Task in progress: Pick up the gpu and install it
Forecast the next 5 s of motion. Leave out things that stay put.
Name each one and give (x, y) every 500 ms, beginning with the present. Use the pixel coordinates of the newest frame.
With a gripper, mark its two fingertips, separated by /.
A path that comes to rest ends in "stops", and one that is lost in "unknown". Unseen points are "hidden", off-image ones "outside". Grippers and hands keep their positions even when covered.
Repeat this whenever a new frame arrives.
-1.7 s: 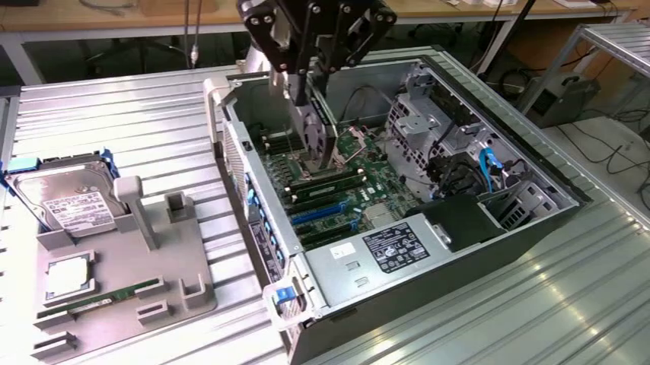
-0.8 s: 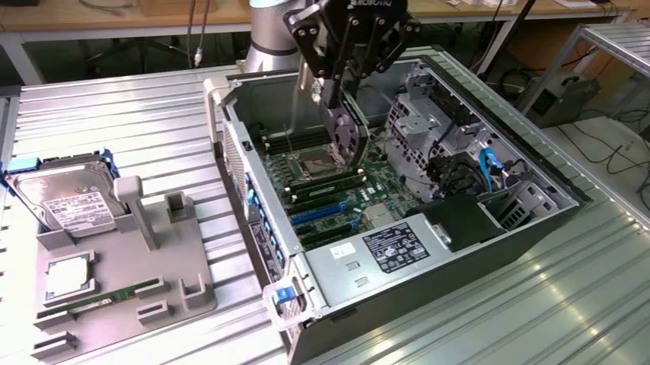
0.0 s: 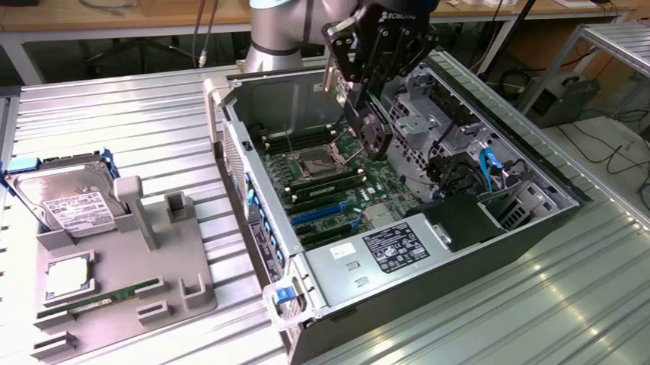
gripper: (369, 102)/(357, 104) (375, 111)/(364, 113) (380, 117)/(370, 119) (381, 117)/(370, 119) (381, 117)/(370, 119) (381, 117)/(370, 119) (380, 117)/(370, 120) (378, 118)/(370, 122) (377, 120)/(369, 124) stops

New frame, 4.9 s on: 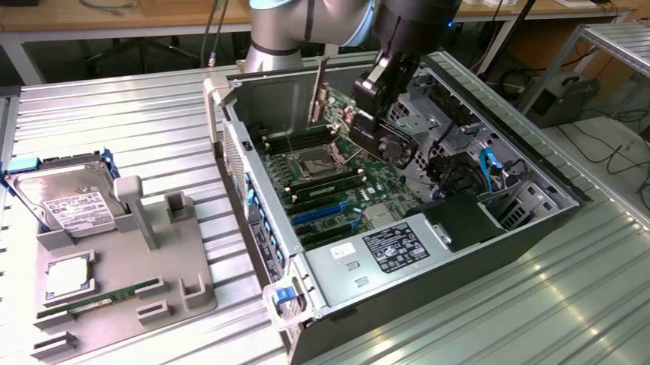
graphics card with black fan: (364, 127) (362, 129) (361, 130) (360, 132) (359, 134) (358, 137) (356, 140) (355, 144) (354, 148) (353, 151) (350, 154)
gripper: (374, 123)/(369, 129) (374, 124)/(369, 131) (373, 126)/(369, 133) (372, 127)/(369, 135) (370, 128)/(370, 136) (369, 130)/(370, 138) (368, 133)/(369, 142) (366, 136)/(369, 145) (364, 140)/(368, 148) (364, 141)/(368, 149) (360, 144)/(364, 153)

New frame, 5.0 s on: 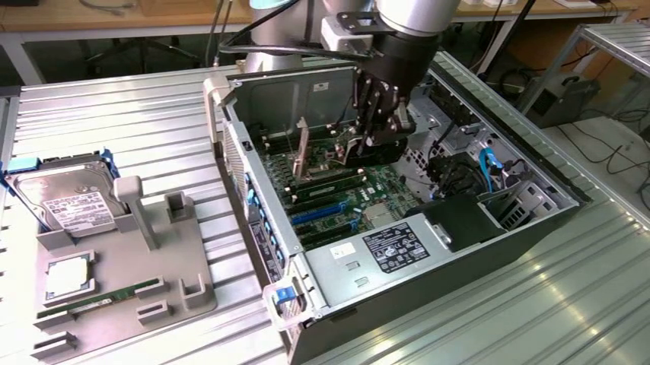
graphics card with black fan: (350, 154) (345, 161) (341, 168) (336, 173) (330, 178) (327, 181) (326, 182) (324, 186) (323, 189) (321, 192) (320, 194)
gripper: (360, 144)/(364, 153) (353, 150)/(358, 159) (351, 157)/(355, 165) (346, 163)/(351, 172) (339, 169)/(344, 178) (335, 175)/(340, 183) (335, 175)/(339, 184) (333, 179)/(338, 187) (331, 182)/(336, 191) (329, 185)/(334, 193) (327, 188)/(332, 197)

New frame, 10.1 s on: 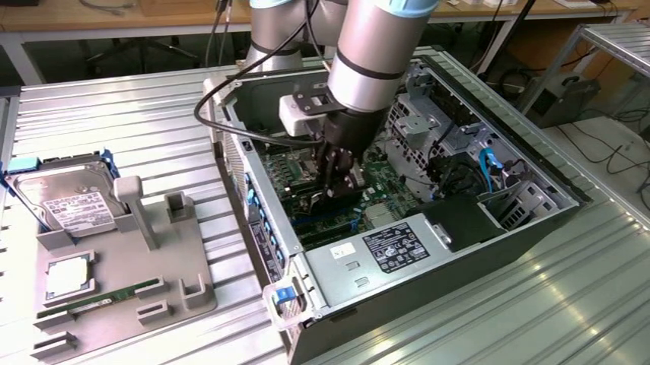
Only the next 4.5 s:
gripper: (321, 187)/(328, 199) (322, 182)/(329, 194) (324, 187)/(325, 187) (320, 188)/(320, 188) (318, 191)/(319, 191) (318, 193)/(318, 193) (317, 194)/(317, 195) (318, 188)/(319, 189) (320, 182)/(320, 183) (320, 182)/(320, 183)

